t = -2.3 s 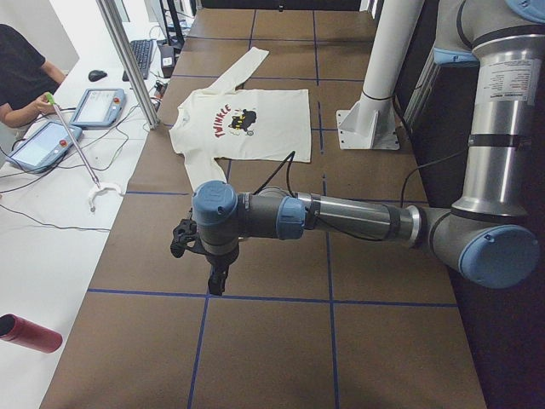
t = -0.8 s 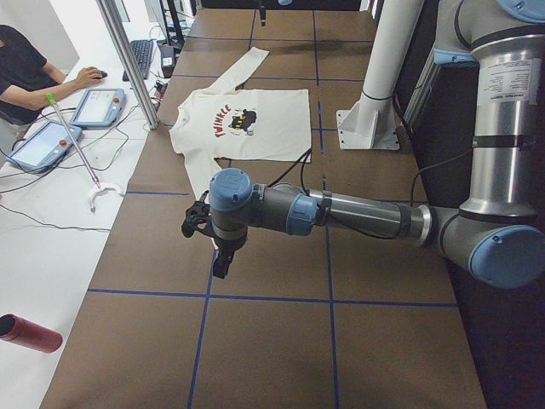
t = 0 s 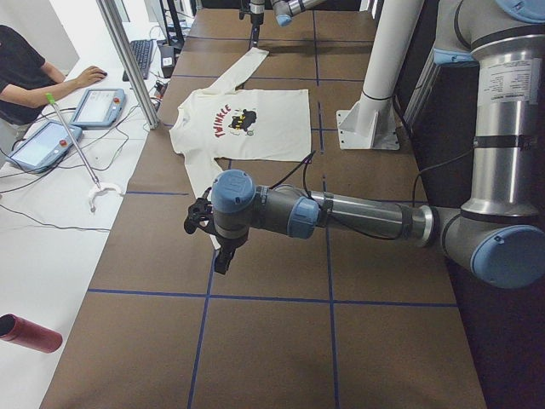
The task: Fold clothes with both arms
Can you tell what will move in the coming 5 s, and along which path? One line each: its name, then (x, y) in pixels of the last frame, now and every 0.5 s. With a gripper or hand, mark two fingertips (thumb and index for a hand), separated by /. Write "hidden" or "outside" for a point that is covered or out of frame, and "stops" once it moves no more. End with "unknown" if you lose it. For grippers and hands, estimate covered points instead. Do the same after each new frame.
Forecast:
black computer mouse: (97, 75) (97, 75) (97, 75) (95, 73) (91, 70) (87, 67) (87, 71) (91, 72) (96, 73) stops
human right hand: (96, 72)/(106, 74) (96, 72)/(106, 74) (96, 72)/(106, 74) (95, 71)/(105, 74) (93, 68)/(103, 73) (90, 65)/(100, 71) (87, 65)/(95, 66) (88, 65)/(97, 69) (89, 66)/(99, 72) (91, 68)/(102, 75) (96, 73)/(106, 77)
robot's left gripper: (225, 267)/(238, 239) (225, 267)/(238, 239) (225, 267)/(238, 238) (225, 265)/(237, 236) (225, 264)/(237, 235) (225, 263)/(236, 234) (224, 261)/(236, 233) (230, 245)/(241, 220) (235, 241)/(241, 218) (221, 248)/(225, 229) (222, 248)/(226, 234)
robot's right gripper: (255, 47)/(256, 42) (252, 50)/(253, 45) (251, 51)/(252, 47) (252, 48)/(252, 48) (242, 51)/(242, 51) (231, 83)/(231, 83) (234, 125)/(234, 125) (230, 141)/(235, 138) (231, 122)/(242, 119) (248, 92)/(257, 91) (251, 89)/(260, 88)

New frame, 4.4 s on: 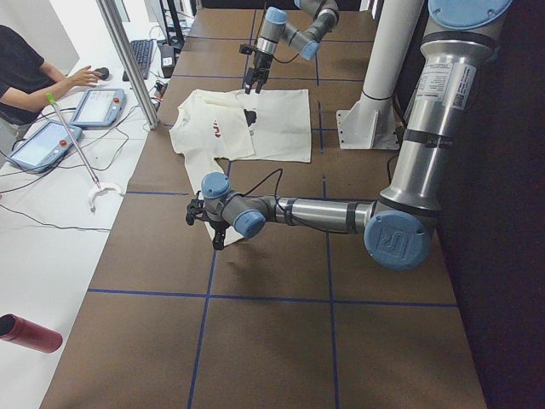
cream long-sleeved shirt: (237, 135) (237, 135) (237, 135) (237, 134) (237, 132) (237, 129) (239, 125) stops
robot's left gripper: (222, 248)/(227, 228) (221, 248)/(225, 233) (224, 245)/(226, 236) (222, 230)/(223, 229) (218, 191)/(219, 190) (233, 128)/(233, 126) (249, 90)/(249, 89) (258, 83)/(257, 82) (253, 84)/(252, 83) (255, 84)/(251, 73) (253, 101)/(248, 84)
robot's right gripper: (246, 95)/(255, 94) (251, 89)/(260, 88) (251, 89)/(260, 88) (251, 89)/(260, 88) (254, 80)/(262, 80) (255, 55)/(262, 53) (256, 42)/(261, 39) (257, 41)/(262, 38) (258, 41)/(263, 38) (262, 47)/(267, 43) (278, 64)/(283, 59)

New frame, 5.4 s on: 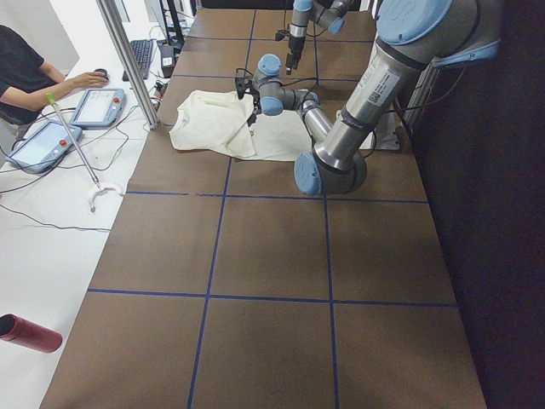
robot's left gripper: (256, 115)/(253, 98) (260, 124)/(257, 108) (260, 127)/(257, 110) (260, 127)/(257, 111) (260, 128)/(257, 112) (275, 141)/(270, 125) (300, 157)/(294, 143) (309, 166)/(303, 154) (309, 164)/(306, 157) (308, 158)/(308, 157) (319, 151)/(319, 151)
robot's right gripper: (292, 78)/(298, 72) (304, 89)/(309, 83) (304, 92)/(309, 86) (305, 93)/(308, 88) (306, 91)/(306, 91) (306, 88)/(306, 88) (306, 87)/(306, 87) (306, 87)/(306, 87) (306, 87)/(306, 87) (306, 86)/(306, 86) (318, 82)/(318, 82)

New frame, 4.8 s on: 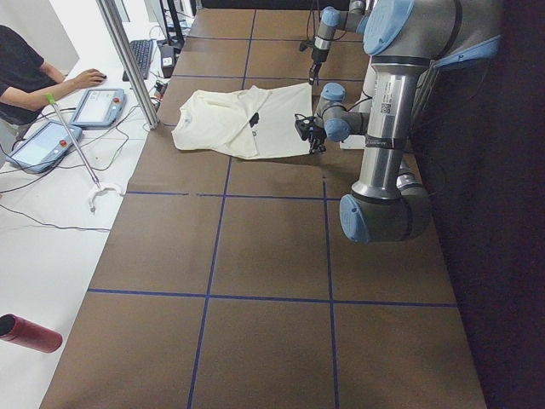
robot's left gripper: (312, 153)/(312, 153) (332, 145)/(332, 145) (309, 138)/(309, 137) (257, 138)/(257, 138) (228, 149)/(228, 149) (215, 155)/(215, 155) (213, 154)/(213, 154) (212, 156)/(210, 151) (212, 154)/(209, 143) (214, 148)/(212, 138) (215, 148)/(213, 138)
robot's right gripper: (311, 84)/(311, 84) (326, 77)/(326, 77) (307, 71)/(307, 71) (271, 73)/(271, 73) (240, 81)/(240, 81) (226, 85)/(226, 85) (221, 87)/(222, 87) (219, 88)/(221, 87) (222, 82)/(227, 79) (253, 79)/(259, 76) (262, 87)/(269, 83)

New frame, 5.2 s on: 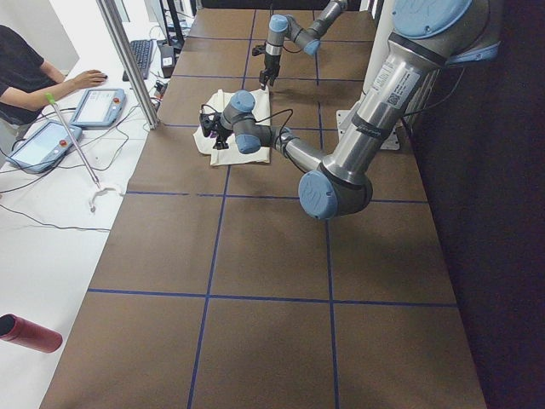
cream long-sleeved shirt: (234, 126) (234, 126) (236, 126) (259, 118) (282, 111) (291, 108) (291, 108) (291, 108) (291, 108) (291, 108) (275, 115)
robot's left gripper: (215, 148)/(212, 139) (214, 149)/(212, 139) (214, 150)/(212, 141) (213, 144)/(210, 134) (226, 129)/(223, 117) (263, 127)/(256, 114) (289, 141)/(282, 132) (289, 142)/(283, 134) (286, 143)/(281, 136) (283, 144)/(281, 142) (269, 143)/(269, 142)
robot's right gripper: (263, 90)/(270, 86) (265, 92)/(270, 89) (268, 90)/(269, 90) (298, 77)/(298, 77) (341, 81)/(342, 79) (320, 77)/(327, 71) (292, 72)/(302, 68) stops

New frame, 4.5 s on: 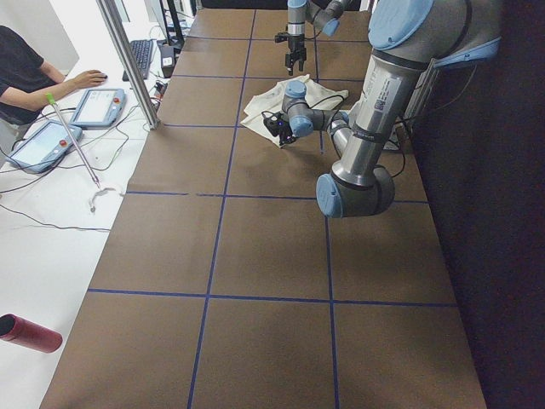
cream long-sleeved shirt: (291, 108) (274, 116) (256, 123) (240, 131) stops
human right hand: (96, 73)/(107, 76) (96, 73)/(107, 76) (96, 73)/(107, 76) (96, 73)/(107, 76) (96, 73)/(107, 76) (96, 73)/(107, 76) (86, 67)/(96, 69) (66, 54)/(74, 55) (35, 35)/(38, 31) (4, 15)/(2, 6) outside
robot's left gripper: (282, 144)/(281, 143) (267, 142)/(267, 142) (213, 136)/(213, 136) (189, 135)/(188, 132) (214, 136)/(211, 125) (220, 135)/(217, 123) (220, 136)/(217, 124) (221, 136)/(218, 125) (221, 136)/(218, 125) (222, 135)/(219, 124) (224, 132)/(221, 120)
robot's right gripper: (290, 75)/(300, 71) (291, 76)/(300, 72) (290, 76)/(300, 72) (288, 79)/(297, 75) (276, 100)/(284, 94) (276, 109)/(279, 100) (277, 117)/(276, 105) (280, 120)/(277, 108) (281, 119)/(277, 106) (284, 101)/(279, 88) (286, 100)/(282, 88)

